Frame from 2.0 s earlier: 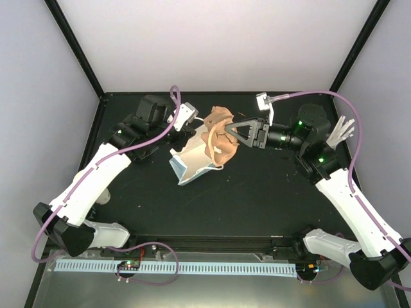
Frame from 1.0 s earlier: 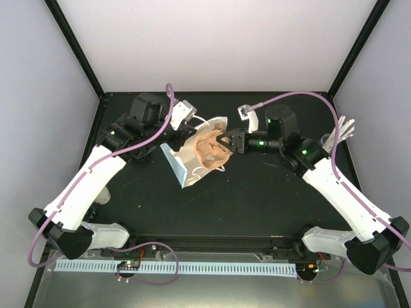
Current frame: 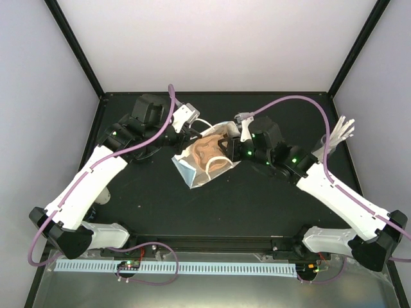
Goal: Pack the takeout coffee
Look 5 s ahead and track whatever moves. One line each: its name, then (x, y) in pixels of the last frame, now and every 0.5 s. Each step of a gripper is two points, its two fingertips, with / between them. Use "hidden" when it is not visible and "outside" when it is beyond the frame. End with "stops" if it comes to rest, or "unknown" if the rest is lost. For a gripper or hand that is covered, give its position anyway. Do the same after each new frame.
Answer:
light blue paper bag: (205, 155) (209, 160) (216, 167) (219, 174) (218, 173) (217, 173) (216, 173) stops
brown pulp cup carrier: (210, 152) (209, 164) (214, 176) (217, 185) (215, 185) (213, 184) stops
left gripper: (202, 135)/(201, 137) (205, 139)/(204, 141) (211, 144)/(210, 147) (216, 148)/(215, 150) (214, 146)/(213, 149) (213, 146)/(212, 148) stops
right gripper: (218, 141)/(218, 144) (215, 152)/(216, 155) (216, 167)/(218, 170) (218, 176)/(220, 179) (215, 180)/(218, 183) (214, 181)/(216, 184) (212, 183)/(215, 185) (211, 184)/(214, 186) (211, 185)/(214, 187) (209, 185)/(212, 187) (207, 185)/(211, 187)

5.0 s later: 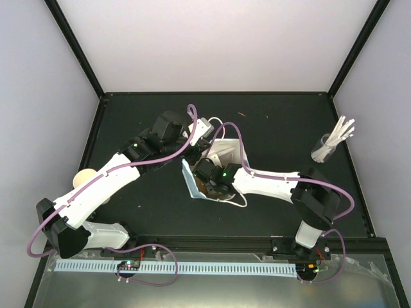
light blue paper bag: (215, 170) (216, 170) (223, 170) (224, 173) (220, 179) (220, 189) (216, 198) (216, 196) (216, 199) stops
brown pulp cup carrier: (211, 182) (211, 182) (217, 181) (219, 182) (220, 186) (221, 185) (217, 195) (218, 196) hidden hidden hidden
left gripper: (211, 144)/(210, 147) (211, 144)/(210, 146) (215, 145)/(213, 148) (216, 146)/(214, 149) (215, 148)/(214, 150) (217, 156)/(216, 159) (217, 177)/(216, 181) (217, 187)/(216, 191) stops
right gripper: (207, 185)/(211, 187) (206, 187)/(209, 189) (209, 185)/(214, 191) (207, 183)/(215, 194) (214, 182)/(225, 196) (213, 191)/(225, 197) (207, 203)/(222, 206) (207, 203)/(223, 205) (207, 194)/(223, 197) (208, 189)/(223, 192) (208, 186)/(223, 189)

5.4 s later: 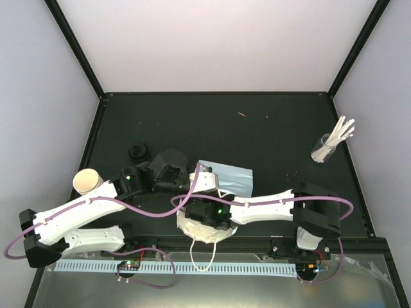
left gripper: (221, 187)/(220, 191) (221, 186)/(221, 190) (222, 185)/(221, 188) (221, 186)/(220, 189) (221, 186)/(220, 189) (221, 184)/(220, 187) (205, 184)/(203, 192) (178, 186)/(175, 192) (178, 192)/(175, 197) (178, 192)/(174, 198) (183, 199)/(180, 204)
right gripper: (208, 184)/(223, 187) (209, 186)/(224, 190) (208, 188)/(224, 192) (207, 187)/(222, 191) (207, 185)/(222, 188) (204, 188)/(219, 192) (202, 189)/(216, 194) stops

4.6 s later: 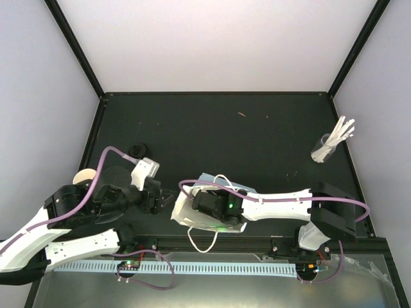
light blue paper bag: (211, 204) (212, 204) (214, 203) (217, 200) (218, 196) (218, 193) (218, 191) (217, 194) (214, 197) (212, 197) (210, 195)
left gripper: (177, 192)/(174, 198) (183, 199)/(180, 204) (182, 200)/(180, 204) (184, 200)/(183, 203) (186, 199)/(185, 201) (187, 199)/(185, 201) (185, 197)/(183, 199) (184, 198)/(183, 201) (183, 202)/(181, 204) (180, 203)/(179, 205) (178, 200)/(176, 203)
right gripper: (201, 190)/(216, 195) (203, 190)/(218, 195) (208, 188)/(223, 193) (212, 185)/(227, 190) (211, 183)/(227, 188) (211, 182)/(227, 186) (214, 182)/(230, 187) (214, 183)/(229, 187) (210, 180)/(225, 183) (207, 178)/(222, 180) (205, 175)/(221, 177)

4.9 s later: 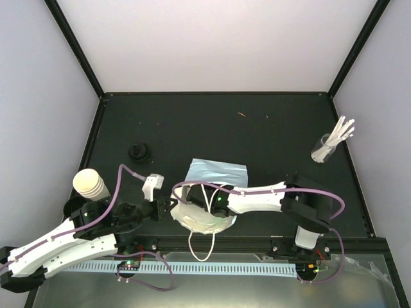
light blue paper bag: (210, 196) (209, 194) (211, 193) (213, 193) (213, 193) (213, 193) (213, 193) (213, 192) (213, 192) (213, 186) (214, 168)
left gripper: (178, 200)/(177, 203) (177, 200)/(176, 203) (179, 201)/(178, 205) (181, 203)/(180, 206) (181, 203)/(181, 206) (182, 203)/(182, 206) (182, 203)/(182, 206) (182, 203)/(182, 206) (183, 202)/(182, 206) (182, 199)/(181, 202) (180, 188)/(177, 193)
right gripper: (205, 176)/(221, 178) (204, 174)/(220, 176) (205, 180)/(220, 182) (205, 187)/(220, 189) (206, 187)/(221, 184) (211, 186)/(227, 179) (227, 189)/(238, 177) (227, 192)/(232, 187) (226, 191)/(230, 189) (226, 185)/(229, 184) (224, 166)/(227, 167)

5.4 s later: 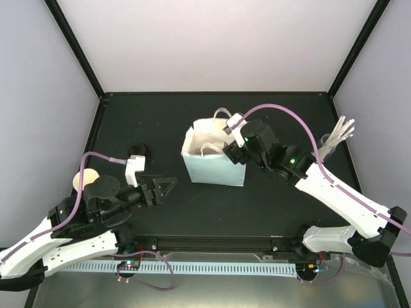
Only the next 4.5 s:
left gripper: (177, 179)/(174, 185) (181, 187)/(177, 194) (184, 195)/(179, 202) (184, 199)/(180, 207) (189, 191)/(187, 207) (177, 174)/(176, 193) (158, 153)/(159, 172) (131, 143)/(136, 161) (108, 146)/(117, 161) (101, 154)/(110, 166)
right gripper: (223, 150)/(226, 153) (233, 152)/(238, 161) (243, 156)/(248, 172) (249, 173)/(251, 192) (249, 176)/(249, 195) stops

